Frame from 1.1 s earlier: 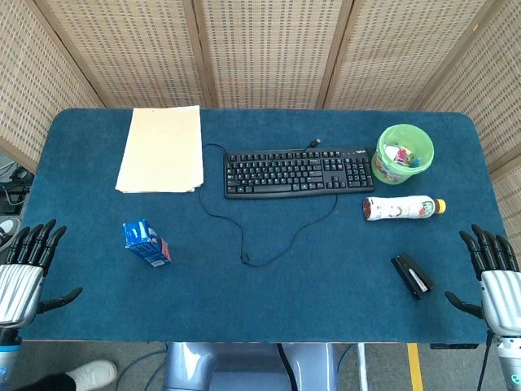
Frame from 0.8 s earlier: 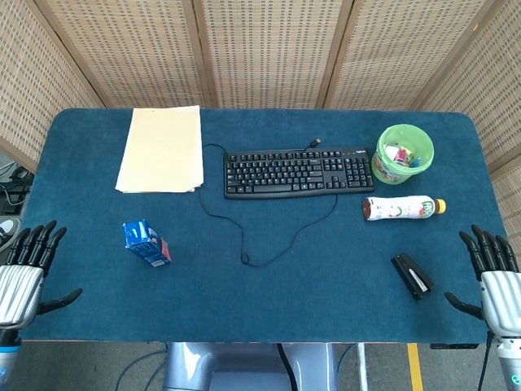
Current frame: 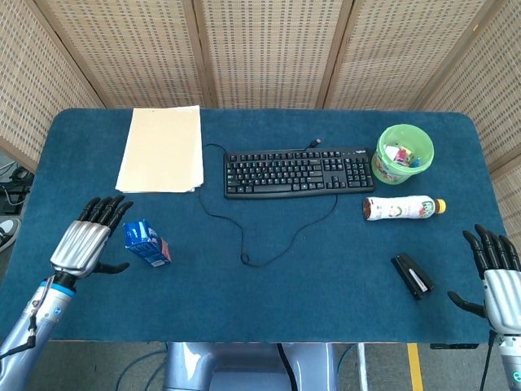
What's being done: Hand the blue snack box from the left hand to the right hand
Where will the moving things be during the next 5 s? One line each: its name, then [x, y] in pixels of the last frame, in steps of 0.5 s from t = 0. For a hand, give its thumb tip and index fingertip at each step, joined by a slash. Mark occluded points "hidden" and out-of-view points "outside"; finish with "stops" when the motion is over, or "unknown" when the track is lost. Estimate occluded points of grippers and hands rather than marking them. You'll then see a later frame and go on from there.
blue snack box: [147, 243] [147, 243] [150, 239] [175, 228] [221, 217] [254, 202] [282, 197] [296, 199] [291, 201] [294, 201] [303, 193]
left robot hand: [129, 265]/[133, 202] [147, 261]/[151, 214] [153, 249]/[147, 217] [173, 238]/[167, 204] [208, 223]/[202, 190] [233, 202]/[222, 177] [260, 195]/[239, 174] [272, 197]/[249, 177] [275, 203]/[250, 186] [278, 207]/[252, 188] [260, 201]/[247, 159]
right robot hand: [448, 292]/[463, 231] [448, 292]/[463, 231] [441, 291]/[456, 231] [423, 285]/[429, 222] [408, 265]/[408, 197] [395, 241]/[399, 175] [361, 231]/[361, 164] [330, 230]/[320, 163] [315, 221]/[311, 165] [321, 218]/[315, 179] [328, 210]/[325, 172]

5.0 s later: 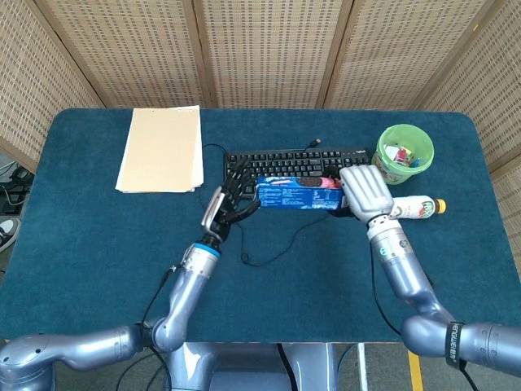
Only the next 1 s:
blue snack box: [303, 193] [320, 191] [319, 196]
left robot hand: [260, 201]/[247, 159] [200, 200]/[180, 135] [111, 235]/[95, 173]
right robot hand: [328, 210]/[325, 172] [345, 209]/[344, 171] [345, 214]/[343, 176]

